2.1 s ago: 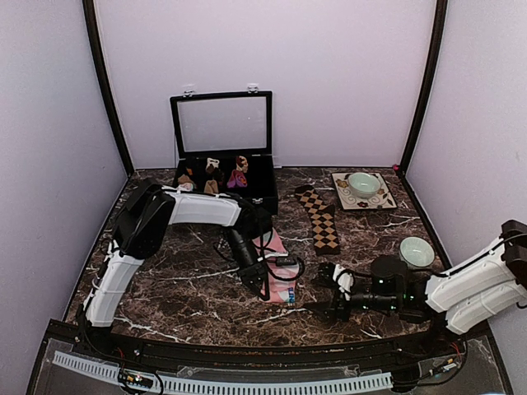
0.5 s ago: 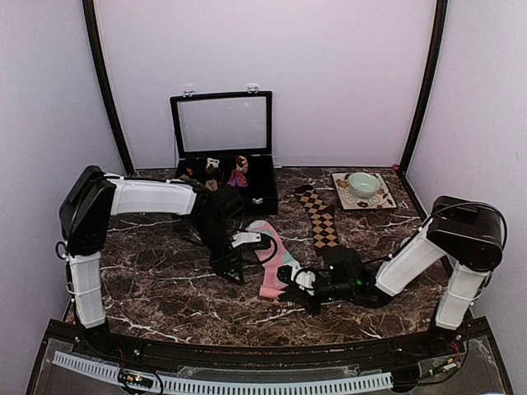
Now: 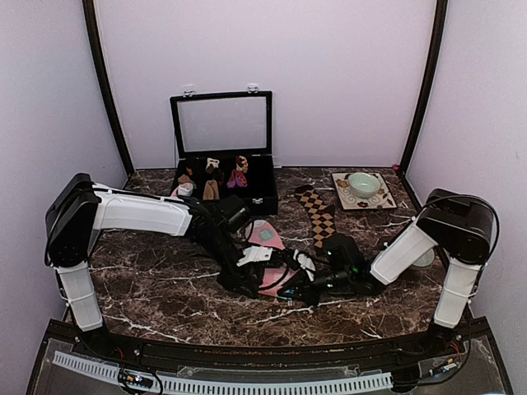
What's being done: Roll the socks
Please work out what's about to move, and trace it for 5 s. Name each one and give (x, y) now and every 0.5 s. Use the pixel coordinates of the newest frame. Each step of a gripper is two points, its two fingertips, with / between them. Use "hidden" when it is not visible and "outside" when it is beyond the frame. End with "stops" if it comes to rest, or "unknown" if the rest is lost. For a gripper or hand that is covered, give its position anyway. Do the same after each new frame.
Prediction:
robot's left gripper: (261, 283)/(256, 296) (270, 282)/(267, 294) (273, 287)/(272, 288) (271, 288)/(271, 289) (267, 291)/(267, 292) (267, 292)/(267, 292) (267, 292)/(267, 292) (267, 289)/(267, 293) (245, 272)/(244, 288) (250, 265)/(246, 289) (264, 275)/(258, 298)
robot's right gripper: (280, 293)/(280, 292) (280, 293)/(280, 293) (284, 295)/(287, 288) (301, 290)/(316, 264) (301, 281)/(313, 256) (287, 313)/(288, 291) (275, 304)/(274, 288) (275, 297)/(275, 287) (276, 293)/(277, 290) (274, 287)/(275, 286) (275, 286)/(275, 285)

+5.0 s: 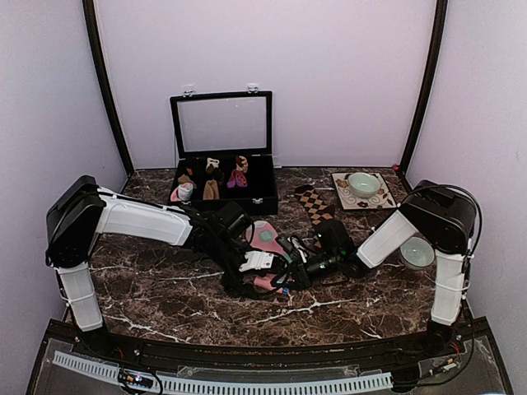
robot's left gripper: (264, 275)/(258, 298) (269, 280)/(267, 286) (271, 285)/(270, 288) (264, 293)/(263, 294) (265, 292)/(265, 294) (265, 292)/(265, 294) (264, 292)/(265, 295) (252, 278)/(252, 294) (239, 231)/(245, 257) (225, 214)/(232, 227) (255, 271)/(253, 287)
robot's right gripper: (275, 286)/(275, 285) (275, 286)/(276, 285) (289, 292)/(299, 278) (310, 260)/(330, 244) (300, 314)/(306, 290) (270, 308)/(270, 288) (272, 300)/(272, 287) (274, 294)/(275, 289) (275, 290)/(276, 287) (272, 286)/(273, 284) (274, 285)/(275, 284)

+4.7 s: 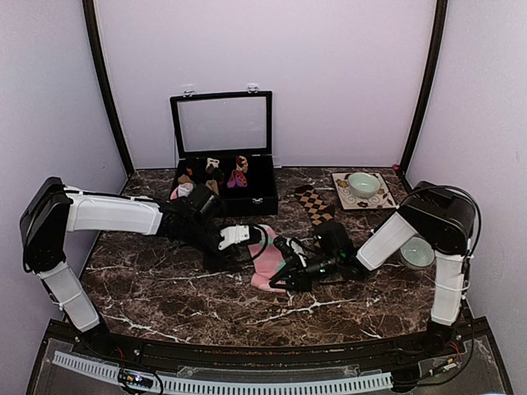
robot's left gripper: (238, 253)/(240, 268) (262, 275)/(260, 289) (265, 278)/(265, 282) (267, 278)/(266, 286) (269, 278)/(268, 281) (264, 284)/(263, 286) (258, 293)/(258, 294) (258, 294)/(258, 296) (257, 295)/(257, 297) (251, 288)/(248, 296) (234, 272)/(230, 287)
robot's right gripper: (273, 285)/(273, 284) (276, 285)/(276, 284) (276, 283)/(277, 282) (277, 282)/(278, 280) (284, 285)/(293, 273) (313, 260)/(332, 241) (304, 297)/(308, 277) (274, 308)/(273, 289) (267, 302)/(266, 290) (265, 297)/(265, 292) (266, 292)/(266, 289)

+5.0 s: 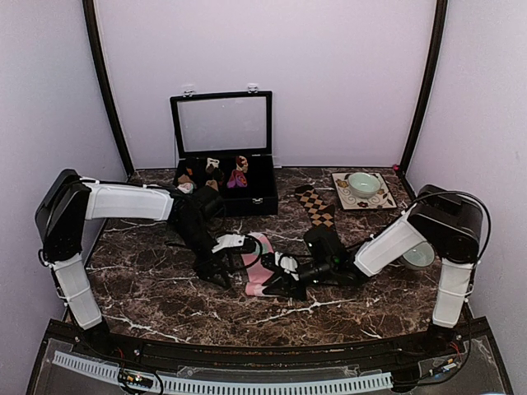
robot's left gripper: (234, 272)/(230, 287) (254, 279)/(249, 298) (254, 276)/(251, 291) (256, 278)/(256, 280) (257, 280)/(256, 282) (255, 291)/(254, 293) (255, 292)/(254, 294) (255, 292)/(255, 293) (255, 293)/(255, 294) (255, 292)/(254, 295) (242, 279)/(239, 298)
robot's right gripper: (266, 292)/(266, 288) (261, 285)/(261, 283) (261, 285)/(262, 284) (267, 285)/(272, 280) (291, 282)/(305, 266) (310, 237)/(315, 238) (310, 195)/(329, 189) (289, 305)/(294, 281) (260, 306)/(263, 284) (260, 297)/(260, 284) (260, 291)/(261, 285)

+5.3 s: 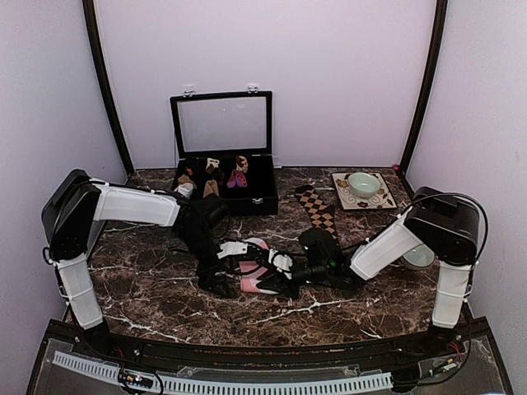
robot's left gripper: (233, 272)/(229, 297) (242, 267)/(238, 293) (249, 268)/(245, 293) (249, 271)/(247, 289) (250, 275)/(249, 285) (257, 276)/(256, 281) (254, 274)/(253, 278) (254, 281)/(253, 284) (253, 289)/(252, 291) stops
robot's right gripper: (259, 287)/(260, 283) (256, 282)/(256, 279) (255, 280)/(256, 279) (254, 279)/(255, 278) (253, 280)/(255, 279) (267, 284)/(276, 279) (281, 280)/(298, 260) (289, 250)/(309, 230) (282, 289)/(289, 262) (265, 300)/(266, 281) (261, 298)/(261, 283)

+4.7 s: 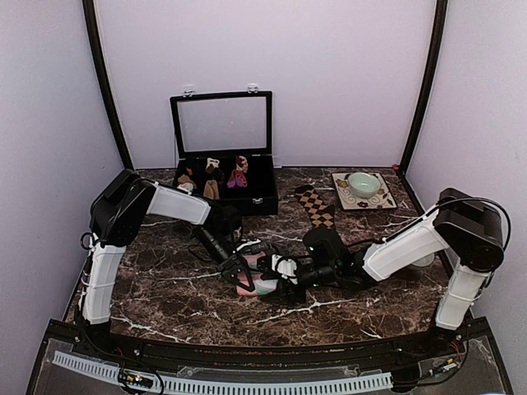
robot's left gripper: (252, 289)/(251, 291) (249, 287)/(248, 292) (235, 272)/(234, 286) (231, 257)/(234, 269) (246, 255)/(248, 265) (244, 255)/(246, 266) (226, 227)/(229, 243) (246, 272)/(242, 290) (245, 278)/(244, 283) (249, 273)/(249, 275) (249, 273)/(249, 274)
robot's right gripper: (261, 299)/(262, 279) (261, 289)/(261, 286) (258, 288)/(258, 286) (256, 288)/(257, 286) (259, 290)/(260, 288) (259, 289)/(260, 288) (260, 288)/(261, 288) (259, 287)/(260, 287) (259, 286)/(260, 286) (263, 283)/(277, 274) (309, 266)/(329, 256)

